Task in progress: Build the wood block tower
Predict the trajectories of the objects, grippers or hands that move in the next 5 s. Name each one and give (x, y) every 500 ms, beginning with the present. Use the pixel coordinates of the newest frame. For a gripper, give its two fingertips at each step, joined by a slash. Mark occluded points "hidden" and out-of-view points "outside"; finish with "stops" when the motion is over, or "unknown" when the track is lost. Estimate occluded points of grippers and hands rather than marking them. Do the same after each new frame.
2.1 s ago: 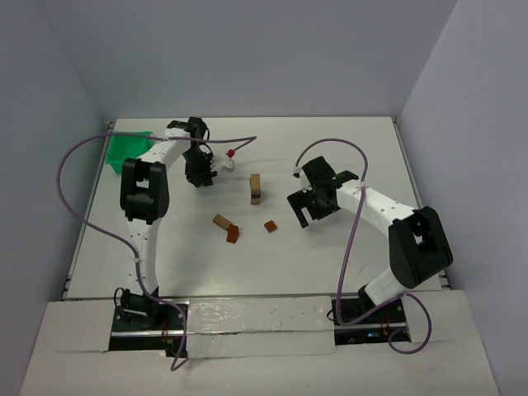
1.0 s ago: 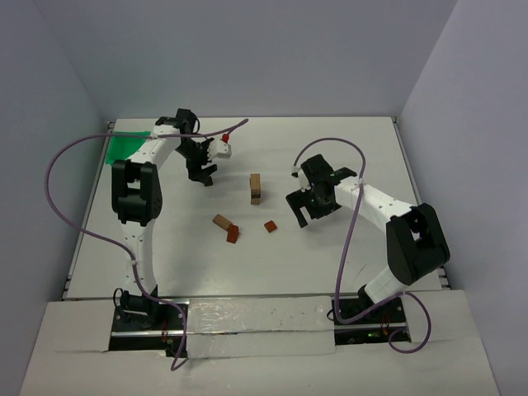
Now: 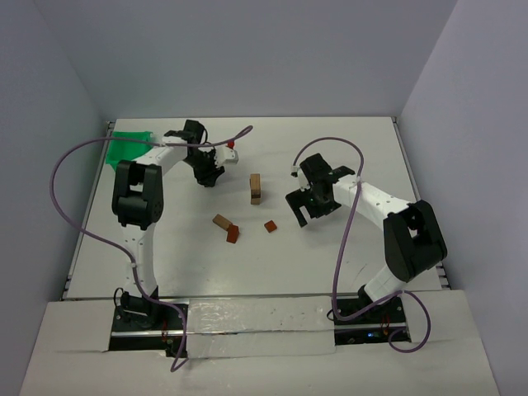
dark brown cube: (210, 182) (206, 184) (230, 152) (247, 170) (252, 176) stops
left gripper: (205, 186)/(215, 180) (202, 186)/(212, 181) (225, 150)/(236, 150) (242, 167)/(253, 167) (246, 173)/(257, 173) (248, 172)/(260, 172) (249, 172)/(260, 172) (249, 173)/(261, 173) (249, 173)/(261, 173) (249, 174)/(261, 174) (245, 169)/(268, 170)
right gripper: (303, 226)/(328, 213) (303, 226)/(328, 213) (304, 229)/(329, 216) (307, 229)/(334, 217) (314, 223)/(343, 214) stops

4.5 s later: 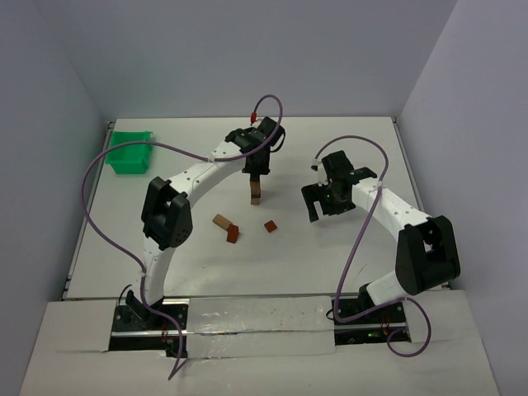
red-orange cube: (271, 226) (271, 226) (271, 226) (271, 226) (270, 228) (271, 230) hidden (257, 197) (256, 189) stops
left gripper: (249, 174)/(261, 174) (245, 169)/(268, 170) (229, 153)/(263, 152) (172, 138)/(204, 129) (159, 146)/(189, 138) (153, 153)/(182, 145) (149, 154)/(178, 147) (144, 153)/(172, 147) (140, 153)/(168, 146) (142, 153)/(170, 146) (145, 153)/(173, 147)
right gripper: (314, 221)/(343, 212) (312, 221)/(342, 212) (306, 224)/(335, 212) (275, 233)/(301, 219) (265, 234)/(284, 224) (267, 234)/(279, 228) (257, 207)/(269, 204) (250, 200)/(263, 198) (250, 191)/(263, 190) stops

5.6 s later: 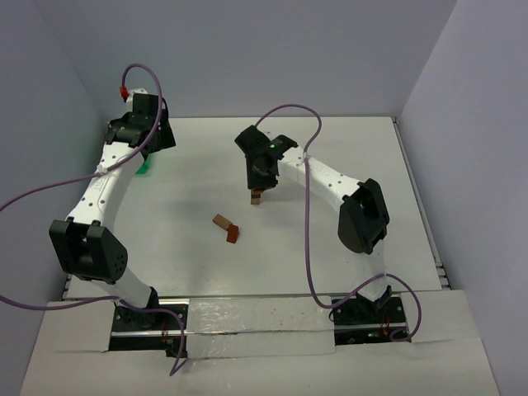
left gripper: (146, 153)/(174, 146) (147, 151)/(175, 145) (147, 151)/(176, 144) (147, 151)/(176, 144) (149, 151)/(177, 144) (149, 150)/(177, 144) (151, 151)/(179, 144) (177, 184)/(193, 175) (186, 217)/(205, 216) (200, 221)/(215, 219) (216, 226)/(223, 217)
right gripper: (252, 189)/(265, 188) (250, 188)/(264, 187) (249, 188)/(262, 187) (249, 187)/(262, 186) (250, 185)/(263, 184) (249, 186)/(264, 185) (240, 187)/(273, 185) (250, 202)/(278, 190) (293, 207)/(313, 198) (311, 202)/(331, 197) (318, 200)/(339, 196)

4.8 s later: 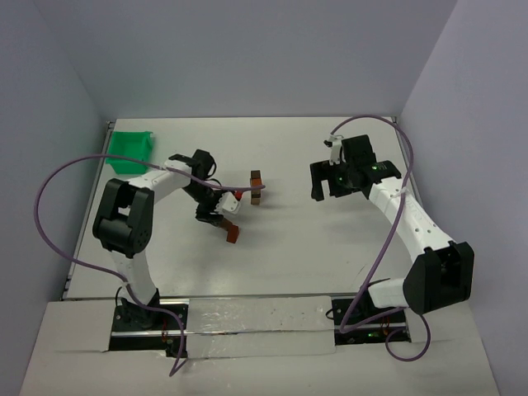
tan rectangular block: (223, 223) (223, 223) (216, 205) (235, 190) (251, 175) (252, 174) stops
left gripper: (214, 225)/(222, 216) (218, 227)/(224, 217) (212, 211)/(216, 200) (229, 193)/(238, 188) (245, 177)/(257, 177) (246, 176)/(259, 176) stops
right gripper: (318, 200)/(339, 196) (319, 200)/(340, 196) (318, 199)/(340, 195) (318, 196)/(340, 192) (318, 191)/(340, 189) (318, 187)/(340, 184) (317, 184)/(339, 183) (316, 183)/(339, 181) stops

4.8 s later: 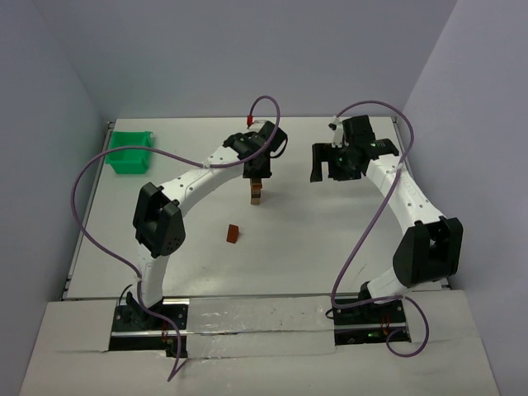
red-brown triangular block: (233, 234) (233, 234) (233, 234) (233, 234) (233, 234) (233, 234) (233, 234) (231, 235) (238, 218) (245, 202) (246, 205)
left gripper: (250, 177)/(262, 177) (248, 177)/(262, 177) (238, 177)/(272, 177) (216, 193)/(244, 198) (215, 211)/(240, 219) (219, 221)/(244, 230) (221, 227)/(245, 235) (224, 226)/(240, 230) (233, 212)/(242, 211) (242, 200)/(245, 194) (243, 203)/(242, 192)
right gripper: (314, 181)/(337, 180) (314, 180)/(337, 178) (314, 179)/(337, 177) (313, 181)/(336, 179) (312, 187)/(336, 184) (311, 189)/(336, 187) (312, 191)/(336, 188) (312, 189)/(336, 187) (302, 188)/(327, 183) (285, 192)/(306, 180) (266, 206)/(269, 183)

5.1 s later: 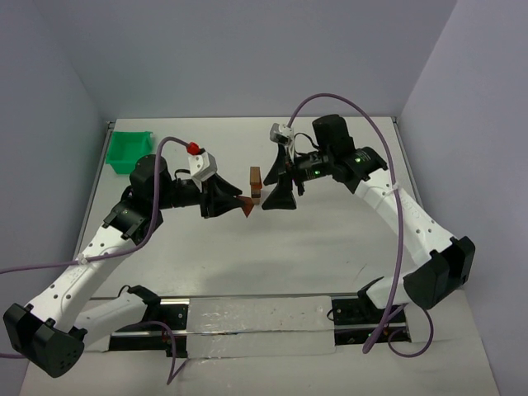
red-brown triangular block: (246, 205) (246, 205) (246, 204) (246, 203) (247, 197) (259, 183) (270, 174) (254, 178) (250, 172) (253, 168) (255, 168)
left gripper: (243, 204)/(242, 192) (244, 204)/(243, 192) (244, 203)/(243, 191) (244, 201)/(242, 190) (242, 195)/(234, 179) (228, 183)/(220, 169) (199, 176)/(218, 178) (187, 179)/(207, 177) (193, 178)/(205, 174) (200, 179)/(209, 174) (206, 181)/(214, 175)
right gripper: (263, 208)/(264, 183) (256, 213)/(252, 186) (251, 211)/(247, 189) (249, 209)/(245, 193) (248, 204)/(247, 191) (258, 190)/(263, 182) (266, 176)/(277, 175) (248, 180)/(261, 179) (243, 175)/(256, 174) (246, 171)/(259, 170) (250, 170)/(262, 170)

